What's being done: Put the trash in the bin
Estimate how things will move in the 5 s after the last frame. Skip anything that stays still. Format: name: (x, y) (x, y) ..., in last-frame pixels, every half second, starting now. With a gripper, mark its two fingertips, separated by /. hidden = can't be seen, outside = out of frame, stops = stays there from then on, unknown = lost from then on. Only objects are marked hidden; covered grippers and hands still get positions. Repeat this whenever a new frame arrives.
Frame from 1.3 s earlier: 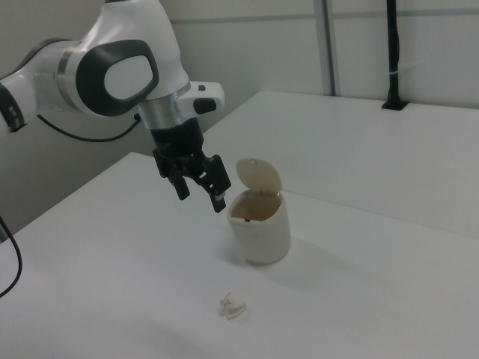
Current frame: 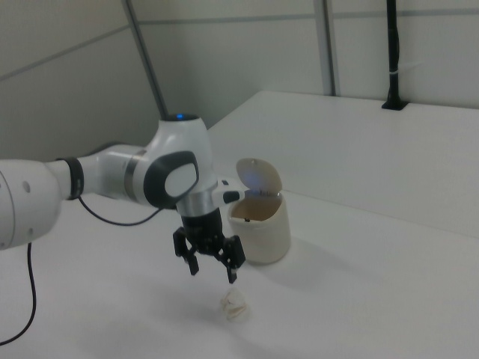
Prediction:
crumpled white paper: (233, 306) (235, 306) (238, 295) (245, 267) (254, 230) (259, 209) hidden hidden hidden hidden hidden
gripper: (232, 279)/(197, 272) (247, 303)/(215, 299) (250, 306)/(230, 304) (254, 271)/(237, 271) (256, 209)/(240, 209) (263, 195)/(235, 191) (255, 214)/(226, 208) (225, 211)/(196, 200) (213, 208)/(184, 194) (217, 210)/(188, 195) (219, 209)/(186, 197)

